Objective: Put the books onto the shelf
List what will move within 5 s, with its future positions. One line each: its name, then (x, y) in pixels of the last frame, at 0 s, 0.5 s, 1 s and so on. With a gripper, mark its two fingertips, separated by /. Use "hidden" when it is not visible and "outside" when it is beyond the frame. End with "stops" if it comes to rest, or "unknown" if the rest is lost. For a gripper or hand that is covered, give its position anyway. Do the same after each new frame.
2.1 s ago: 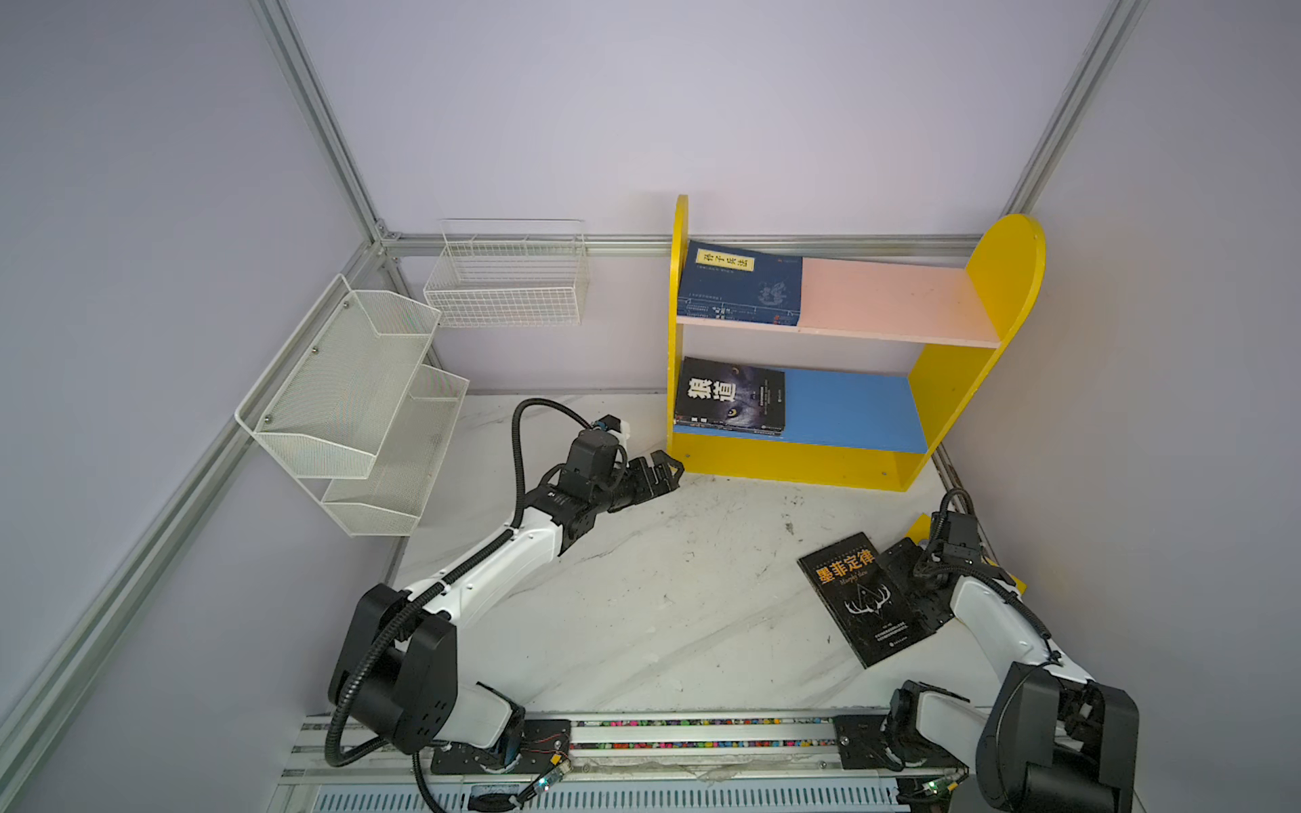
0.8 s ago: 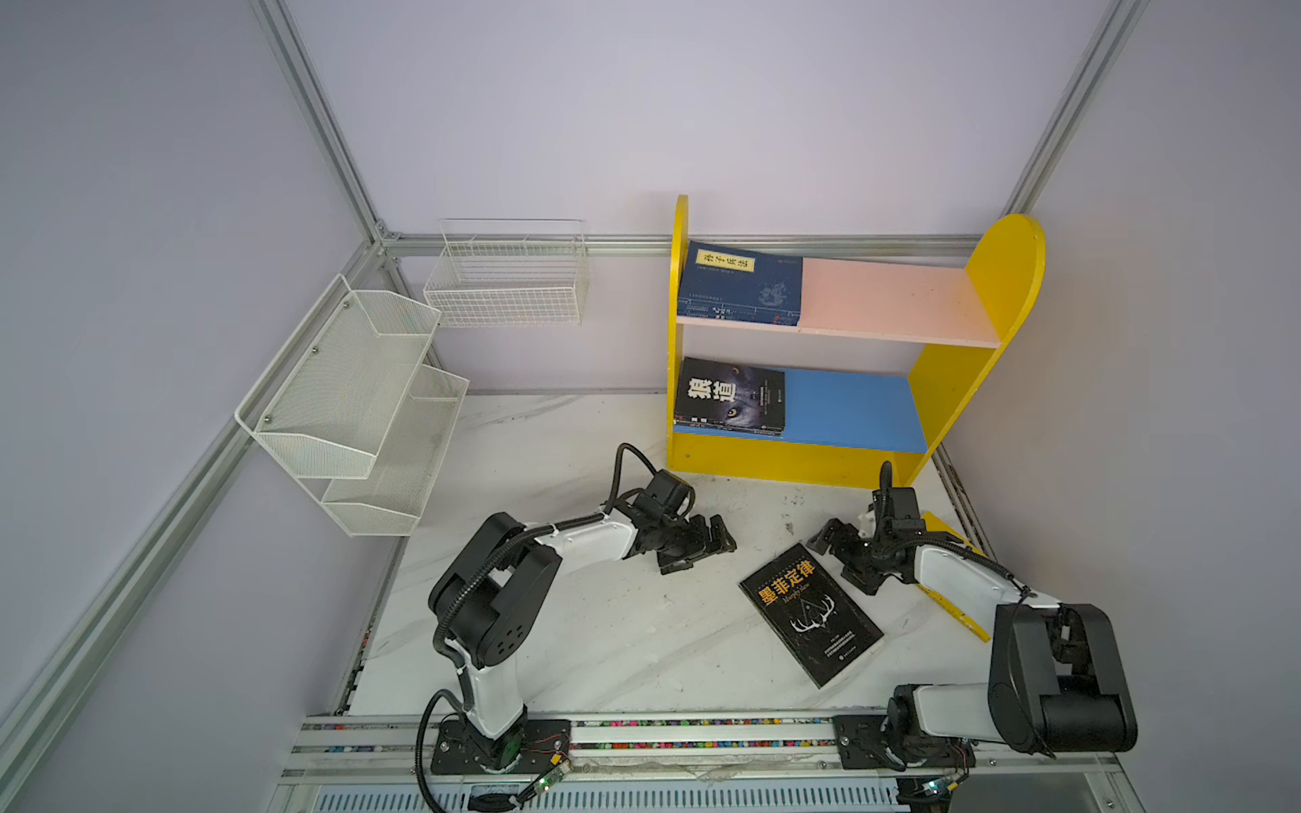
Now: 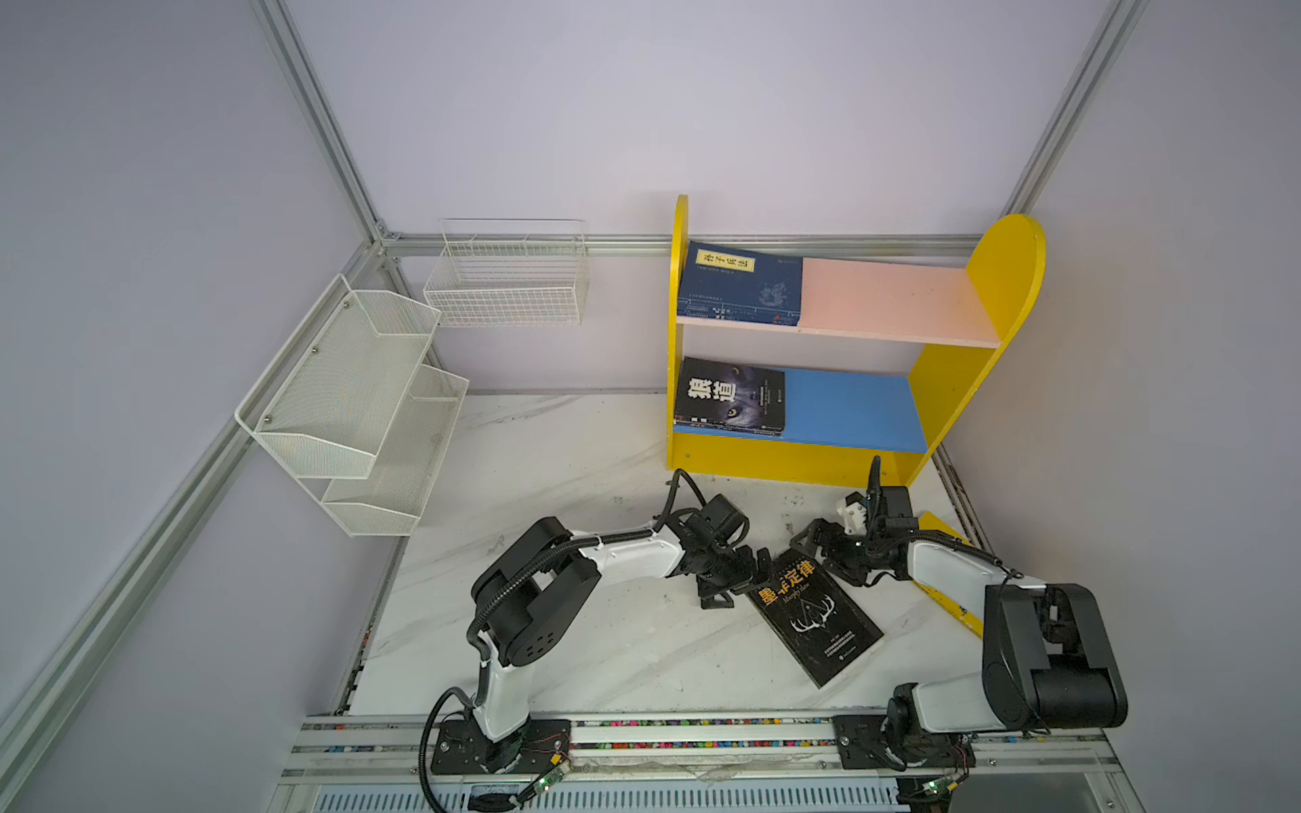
black book with antlers: (811, 614) (803, 600) (777, 579) (771, 579) (758, 568) (744, 553) (739, 517) (748, 423) (737, 397) (743, 387) (741, 380)
robot's left gripper: (736, 605)/(781, 587) (764, 569)/(801, 544) (732, 517)/(765, 491) (719, 550)/(752, 531) (731, 533)/(749, 514) (719, 520)/(722, 516) (715, 463)/(720, 461) (713, 379)/(717, 376) (699, 361)/(702, 357) (698, 352)/(701, 348) (697, 350)/(699, 346)
robot's right gripper: (793, 545)/(824, 566) (787, 531)/(813, 555) (782, 530)/(810, 555) (785, 541)/(803, 552) (755, 531)/(765, 534) (746, 525)/(757, 530) (761, 458)/(793, 479) (806, 419)/(813, 446) (761, 433)/(764, 460) (752, 432)/(751, 464) (760, 420)/(756, 431)

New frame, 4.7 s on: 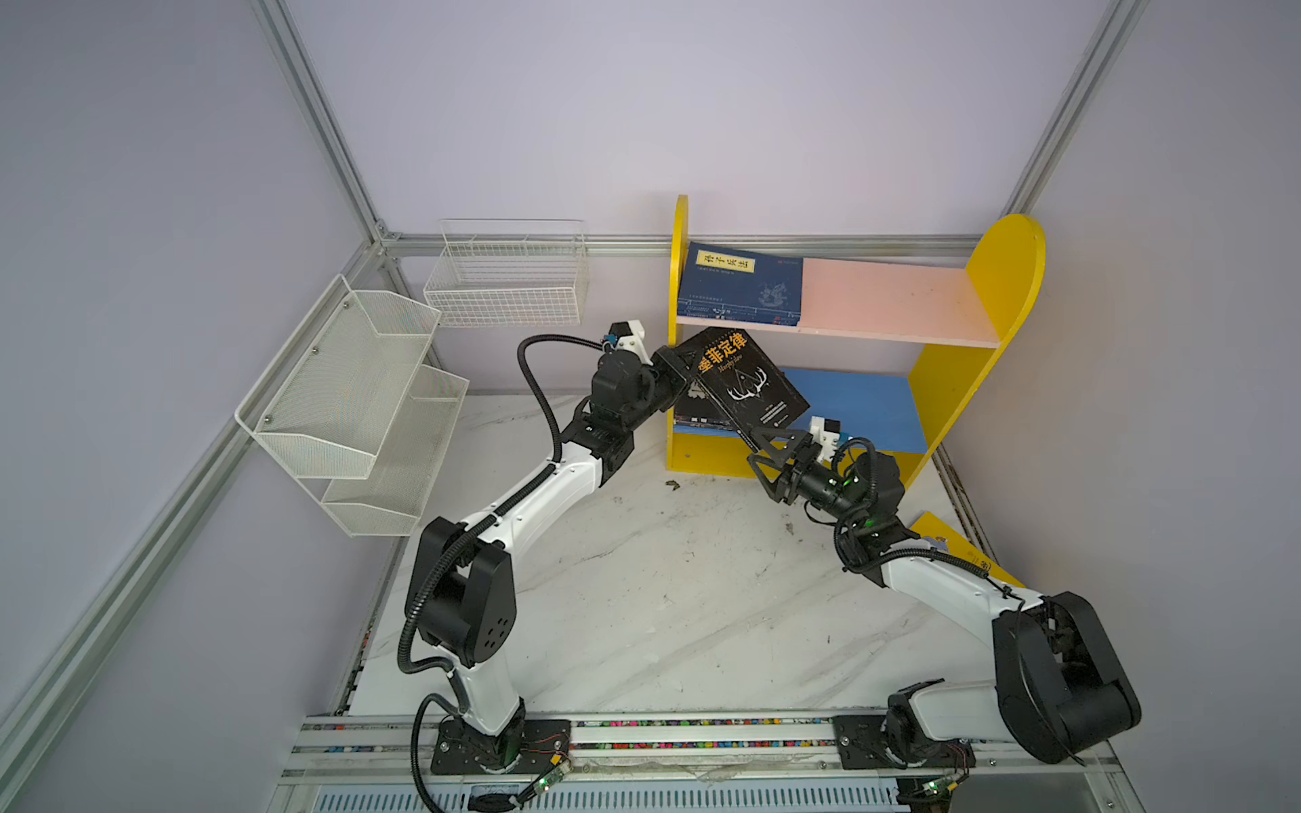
robot's left gripper: (699, 353)/(702, 349) (694, 348)/(697, 344) (657, 385)/(682, 358) (617, 417)/(645, 388) (610, 425)/(638, 396) (611, 429)/(638, 400) (608, 433)/(634, 402) (604, 435)/(629, 404) (606, 434)/(630, 403) (611, 441)/(635, 409) (615, 442)/(638, 409)
robot's right gripper: (755, 430)/(750, 456) (764, 412)/(761, 419) (798, 384)/(798, 390) (770, 394)/(772, 399) (781, 387)/(782, 392) (791, 382)/(793, 387) (775, 385)/(777, 390) (770, 386)/(771, 391) (771, 388)/(772, 393) (773, 395)/(782, 406) (774, 393)/(790, 408)

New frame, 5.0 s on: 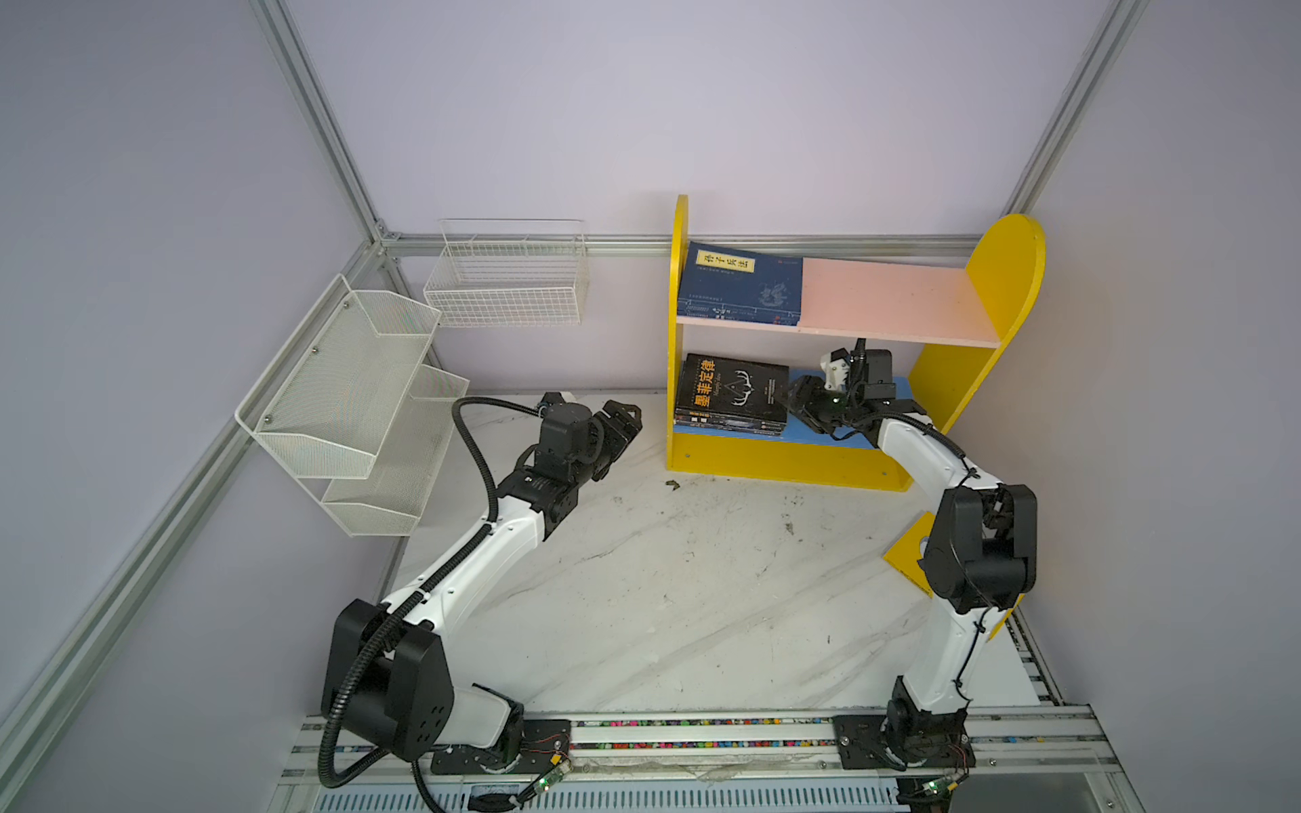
yellow book: (955, 575) (955, 575) (955, 575) (955, 575) (955, 575) (955, 575) (951, 570) (933, 557) (900, 535) (899, 535) (860, 533)
robot's left gripper: (615, 442)/(638, 409) (620, 452)/(646, 420) (626, 460)/(654, 430) (625, 456)/(653, 425) (625, 456)/(652, 424) (626, 457)/(653, 425) (625, 455)/(651, 423) (627, 458)/(653, 425) (627, 459)/(653, 426) (625, 460)/(651, 427) (631, 475)/(660, 446)
robot's right gripper: (774, 393)/(790, 408) (819, 415)/(845, 433) (959, 502)/(983, 548) (1005, 558)/(1029, 606) (983, 561)/(1008, 598) (946, 539)/(976, 580) (984, 575)/(1013, 624) (932, 561)/(954, 593) (930, 512)/(956, 547) (918, 516)/(951, 545) (876, 503)/(903, 523)

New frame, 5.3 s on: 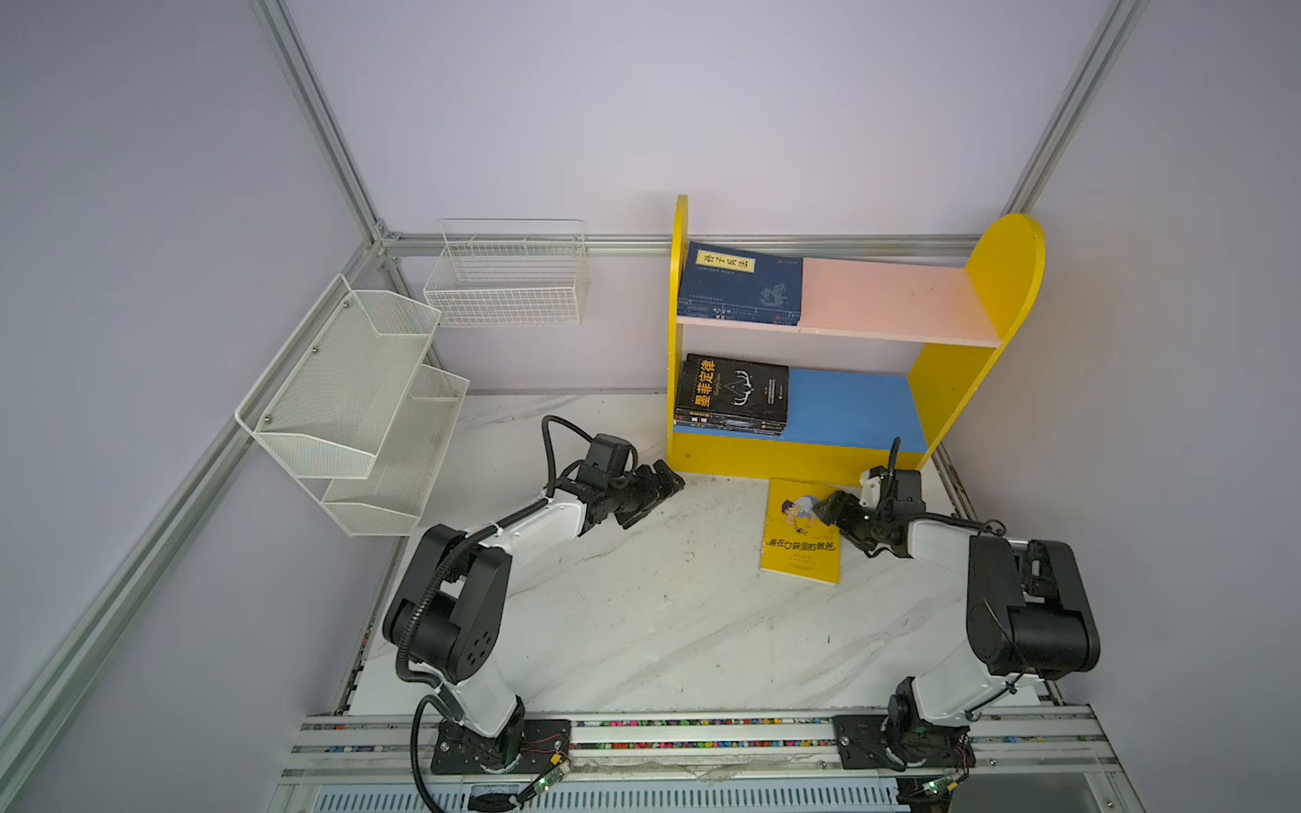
yellow book: (803, 530) (776, 529) (753, 525) (745, 516) (744, 482) (744, 431) (743, 386) (738, 368) (744, 368) (758, 370) (762, 370)
robot's left gripper: (652, 508)/(684, 483) (695, 525)/(726, 503) (718, 508)/(741, 487) (724, 486)/(734, 475) (717, 494)/(720, 491) (735, 425)/(739, 423) (708, 346)/(710, 343) (703, 339)/(706, 335) (709, 339)/(711, 335) (703, 355)/(717, 334) (613, 384)/(647, 358)
robot's right gripper: (818, 509)/(841, 527) (806, 510)/(818, 520) (764, 506)/(771, 509) (758, 503)/(764, 506) (757, 511)/(771, 518) (797, 433)/(820, 452) (816, 435)/(815, 461) (785, 415)/(772, 439) (778, 398)/(765, 412) (768, 403)/(765, 407) (788, 374)/(789, 378)

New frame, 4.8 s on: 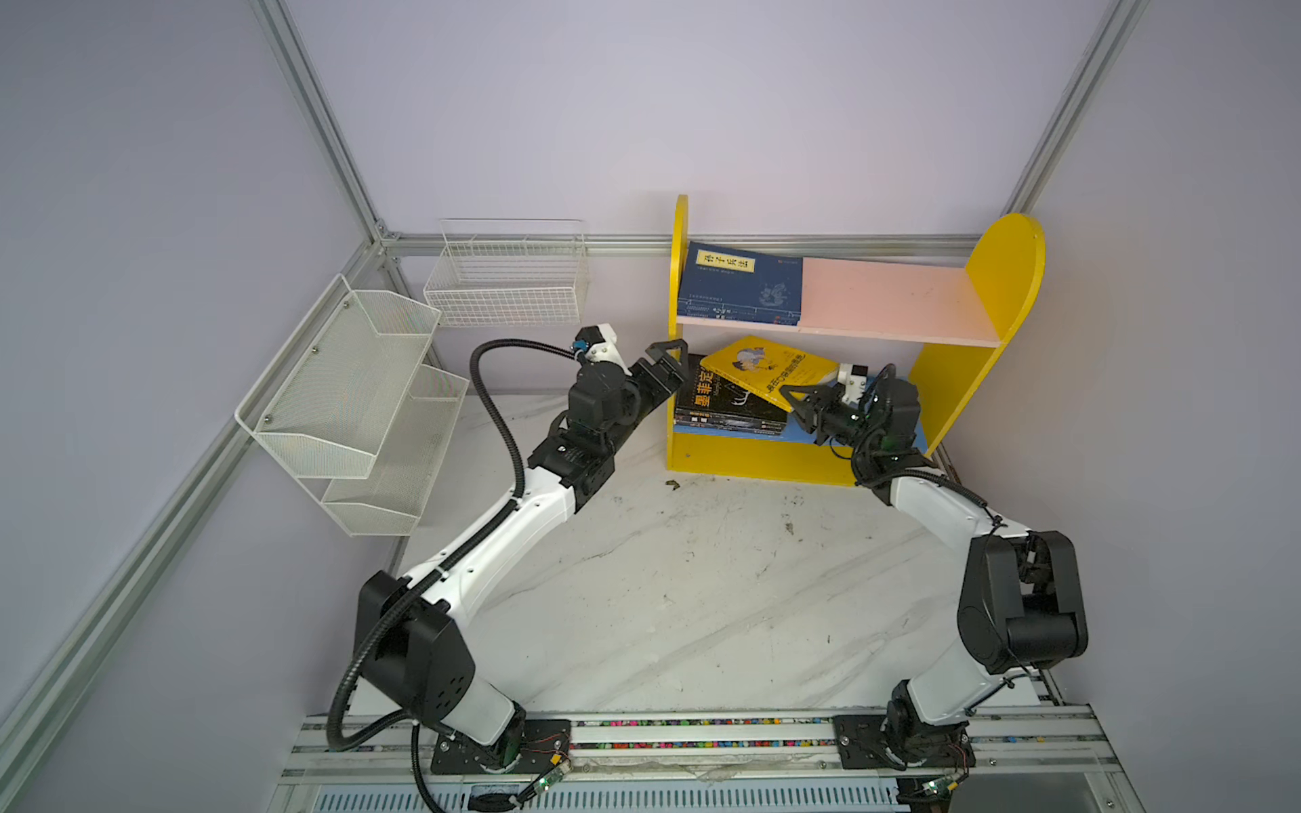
yellow book: (770, 372) (750, 368) (742, 380) (741, 385) (740, 381) (750, 375) (755, 376) (745, 379) stops
robot's left gripper: (656, 371)/(685, 344) (596, 406)/(631, 380) (599, 415)/(632, 388) (608, 422)/(640, 395) (609, 429)/(640, 401) (617, 431)/(647, 402) stops

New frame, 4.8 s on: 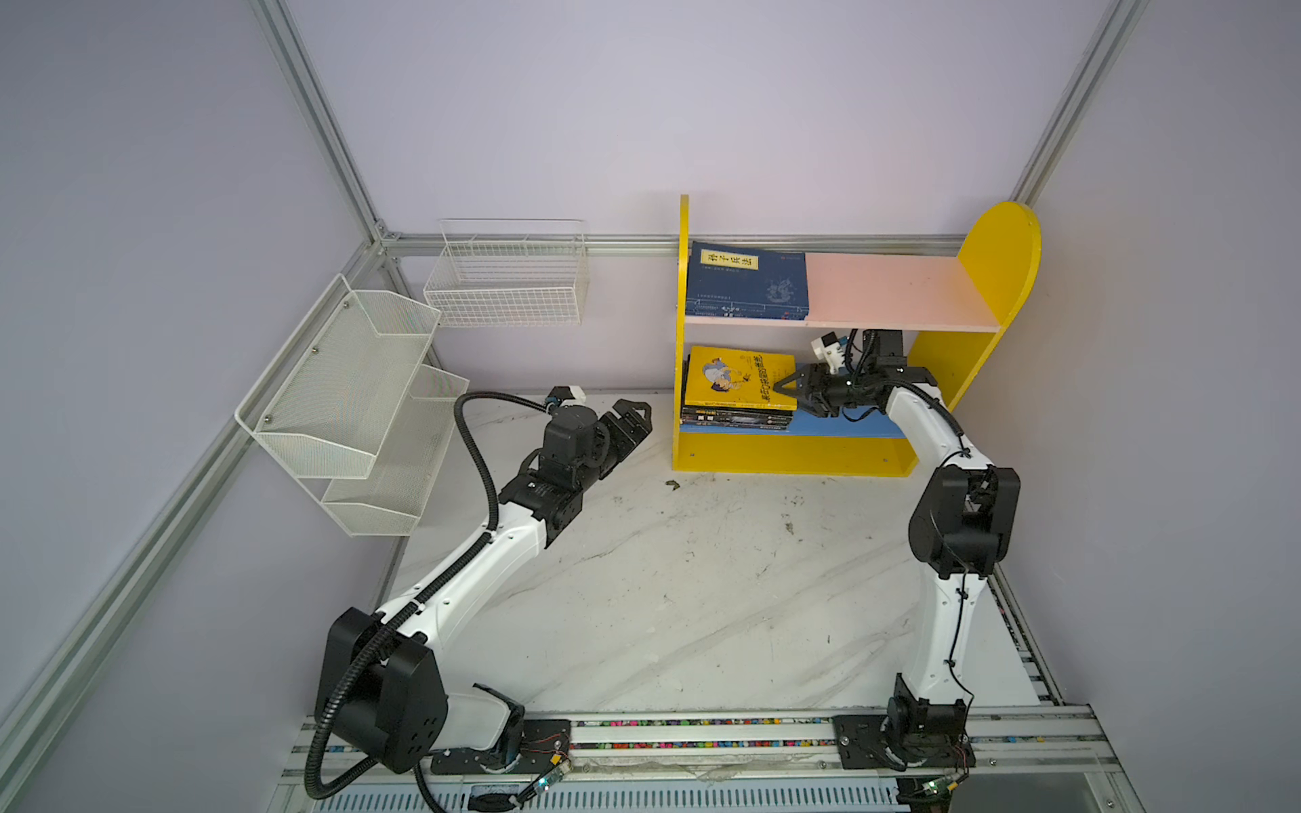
robot's right gripper: (776, 387)/(787, 399) (792, 389)/(806, 401) (797, 374)/(803, 381) (782, 370)/(785, 374) (771, 367)/(772, 369) (762, 368)/(763, 370) (796, 368)/(804, 376) stops

